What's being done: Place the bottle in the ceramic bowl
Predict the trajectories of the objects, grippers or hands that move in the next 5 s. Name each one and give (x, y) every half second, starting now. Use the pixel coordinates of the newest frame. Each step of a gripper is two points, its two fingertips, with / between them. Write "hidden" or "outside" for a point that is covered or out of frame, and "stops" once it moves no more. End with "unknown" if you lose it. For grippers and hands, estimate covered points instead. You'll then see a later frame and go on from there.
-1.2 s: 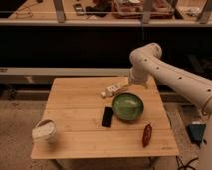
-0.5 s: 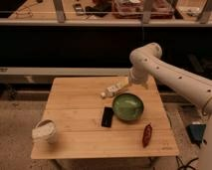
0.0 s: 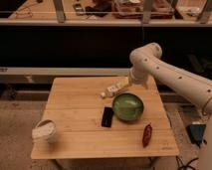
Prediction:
robot's right gripper: (144, 88)/(122, 89) (144, 88)/(122, 89) (144, 88)/(122, 89) (144, 88)/(122, 89) (147, 86)/(126, 80) (143, 80)/(127, 69) (137, 82)/(120, 71) (126, 86)/(110, 75) (123, 88)/(107, 79) (122, 91)/(106, 82) (121, 91)/(108, 84)

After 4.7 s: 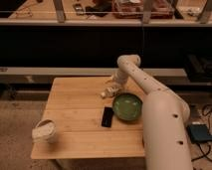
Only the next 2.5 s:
clear plastic bottle with white label: (115, 89) (114, 89) (115, 90) (121, 94) (128, 98) (132, 101)
robot's right gripper: (122, 91)/(106, 83) (119, 91)/(109, 86) (115, 89)/(114, 88) (118, 84)/(117, 83) (129, 90)/(127, 90) (132, 104)/(120, 100)

